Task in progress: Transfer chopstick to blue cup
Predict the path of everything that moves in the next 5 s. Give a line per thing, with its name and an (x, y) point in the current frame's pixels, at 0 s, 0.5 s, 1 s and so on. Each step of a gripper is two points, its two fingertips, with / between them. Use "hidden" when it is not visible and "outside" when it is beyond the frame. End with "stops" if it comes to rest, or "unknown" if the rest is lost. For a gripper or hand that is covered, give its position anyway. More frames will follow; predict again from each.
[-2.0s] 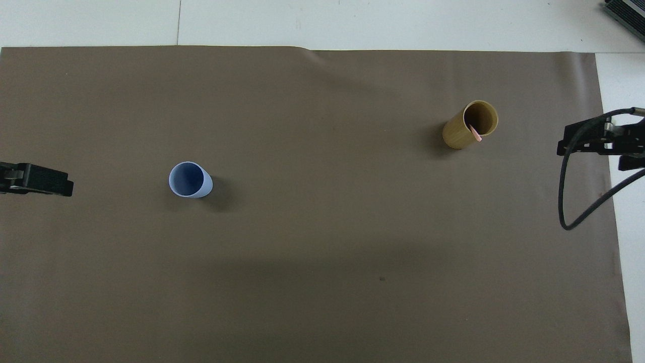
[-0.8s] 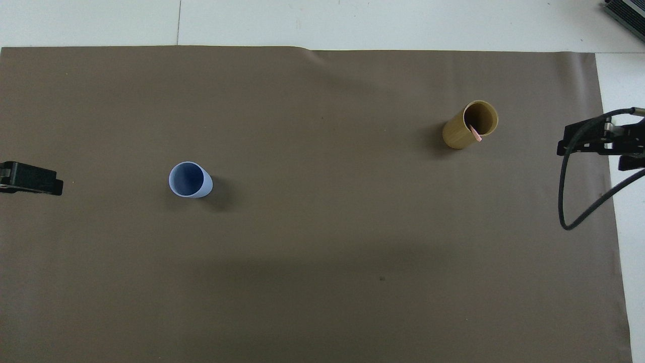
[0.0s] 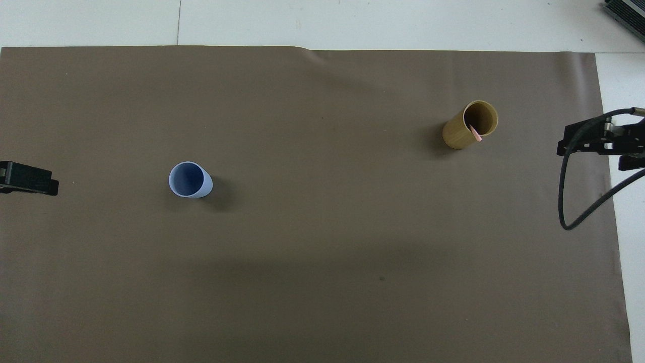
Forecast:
blue cup: (190, 180) (190, 180) (190, 180) (190, 180) (190, 180) (190, 180) (189, 175) (187, 153) (214, 153) (309, 177) (331, 176)
pink chopstick: (473, 130) (473, 130) (473, 130) (473, 130) (473, 130) (473, 130) (472, 130) (472, 128) (473, 126) (491, 128) (515, 152)
robot's left gripper: (50, 187)/outside (83, 179)/(27, 178) (130, 169)/(82, 170) (166, 175)/(123, 178) (187, 180)/(148, 183) (183, 180)/(157, 182) (172, 176)/(170, 176) (168, 150)/(166, 150) (255, 173)/(253, 173) (306, 175)/(304, 176) (314, 178)/(312, 179)
robot's right gripper: (621, 162)/(562, 149) (621, 162)/(562, 149) (627, 156)/(569, 141) (586, 146)/(532, 136) (539, 148)/(488, 145) (511, 153)/(468, 155) (491, 143)/(476, 145) (485, 137)/(475, 138) (488, 131)/(483, 132) (539, 142)/(533, 142) (552, 156)/(546, 156)

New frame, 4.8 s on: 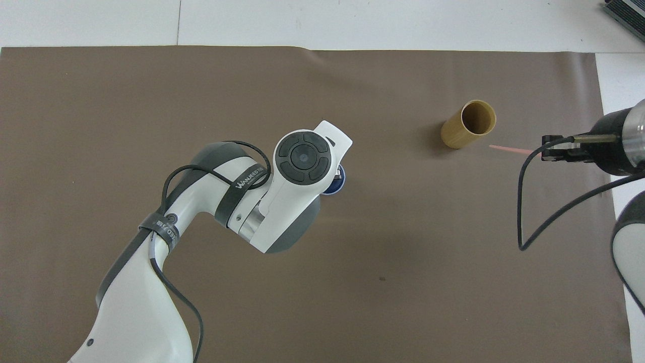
pink chopstick: (517, 150) (513, 154) (511, 161) (511, 161) (508, 163) (447, 164) (370, 162) (331, 165) (324, 170) (326, 175) (326, 181)
robot's left gripper: (310, 178)/(308, 178) (317, 172)/(316, 172) (312, 173)/(311, 173) (315, 174)/(305, 176) (315, 158)/(276, 167) (235, 149)/(187, 154) (157, 161)/(107, 162) (100, 170)/(47, 169) (74, 167)/(14, 168) (58, 173)/outside (51, 175)/outside
robot's right gripper: (551, 155)/(545, 155) (549, 158)/(544, 158) (548, 162)/(543, 162) (548, 163)/(542, 162) (541, 165)/(535, 164) (466, 163)/(461, 161) (390, 160)/(384, 158) (341, 160)/(336, 158) (331, 167)/(326, 165) (332, 170)/(327, 169) (346, 173)/(315, 162)

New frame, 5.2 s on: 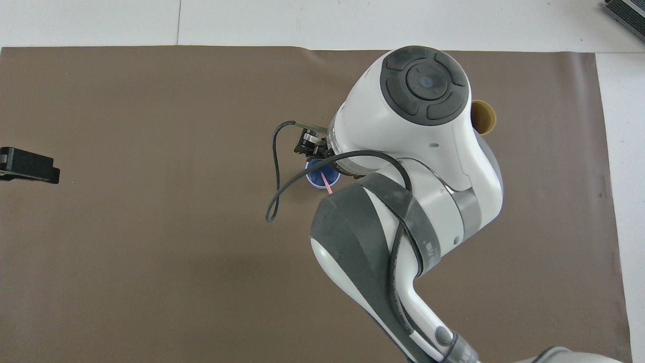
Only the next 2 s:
robot's left gripper: (51, 175)/outside (51, 175)/outside (51, 175)/outside (33, 174)/outside (39, 175)/outside
robot's right gripper: (364, 166)/(317, 149) (502, 124)/(448, 105) (604, 172)/(537, 157) (637, 180)/(571, 166) (630, 196)/(564, 184)

